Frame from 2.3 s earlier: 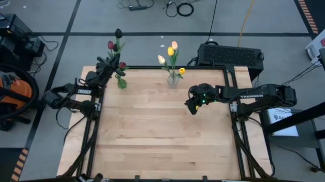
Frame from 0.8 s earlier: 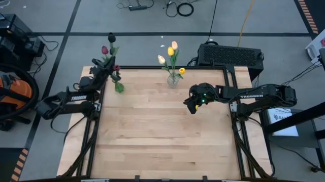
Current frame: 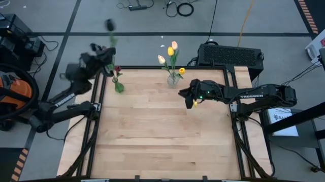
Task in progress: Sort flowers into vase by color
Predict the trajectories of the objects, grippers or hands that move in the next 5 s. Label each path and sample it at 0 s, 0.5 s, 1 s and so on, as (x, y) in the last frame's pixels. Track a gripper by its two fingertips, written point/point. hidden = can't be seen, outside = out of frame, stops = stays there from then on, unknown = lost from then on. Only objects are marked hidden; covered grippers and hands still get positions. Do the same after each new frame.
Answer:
black tulip: (111, 41) (131, 43) (170, 70) (176, 72) (177, 74) (178, 76) (178, 76) (179, 76) (178, 78) (177, 79) (177, 80)
robot's left gripper: (112, 48)/(112, 48) (128, 48)/(128, 48) (161, 74)/(161, 74) (173, 77)/(173, 77) (175, 80)/(175, 80) (174, 79)/(174, 79) (175, 80)/(175, 80) (175, 80)/(175, 80) (176, 81)/(177, 84) (178, 84)/(179, 89) (178, 85)/(178, 90)
robot's right gripper: (178, 93)/(179, 92) (178, 93)/(179, 91) (179, 85)/(180, 83) (192, 79)/(192, 75) (180, 79)/(181, 71) (175, 81)/(177, 73) (176, 79)/(177, 71) (175, 76)/(175, 75) (174, 77)/(174, 77) (175, 83)/(175, 83) (174, 84)/(174, 84)

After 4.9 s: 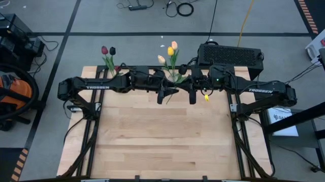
black tulip: (177, 80) (177, 81) (175, 77) (160, 67) (127, 61) (108, 58) (108, 60) (106, 59) (109, 63) (109, 64) (112, 66)
robot's left gripper: (178, 86)/(178, 90) (178, 85)/(178, 89) (178, 86)/(178, 87) (163, 67)/(163, 67) (123, 60)/(123, 60) (107, 62)/(107, 62) (109, 60)/(109, 60) (109, 59)/(109, 59) (112, 64)/(113, 64) (112, 67)/(113, 67) (117, 73)/(118, 73)
robot's right gripper: (174, 84)/(174, 84) (174, 84)/(174, 84) (175, 84)/(175, 83) (187, 80)/(188, 74) (198, 80)/(200, 74) (197, 77)/(200, 71) (196, 70)/(200, 65) (196, 69)/(199, 65) (196, 69)/(199, 65) (197, 67)/(201, 62) (197, 66)/(201, 62)

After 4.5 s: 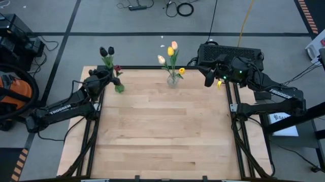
black tulip: (109, 64) (112, 66) (116, 68) (119, 70) stops
robot's left gripper: (112, 67)/(113, 67) (117, 73)/(118, 73) (117, 72)/(122, 74) (113, 72)/(117, 75) (120, 75)/(123, 79) (136, 92)/(136, 97) (130, 102)/(128, 107) (123, 105)/(121, 110) (118, 112)/(114, 118) (128, 109)/(126, 114) (128, 109)/(126, 114)
robot's right gripper: (197, 67)/(201, 62) (197, 66)/(201, 62) (194, 68)/(198, 63) (192, 69)/(196, 64) (192, 69)/(196, 65) (193, 71)/(197, 67) (193, 72)/(197, 67) (193, 73)/(197, 68) (193, 73)/(197, 69) (190, 76)/(194, 71) (190, 88)/(193, 83)

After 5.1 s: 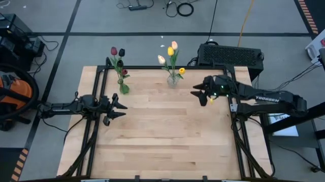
robot's right gripper: (190, 91)/(192, 87) (195, 102)/(196, 98) (201, 103)/(202, 98) stops

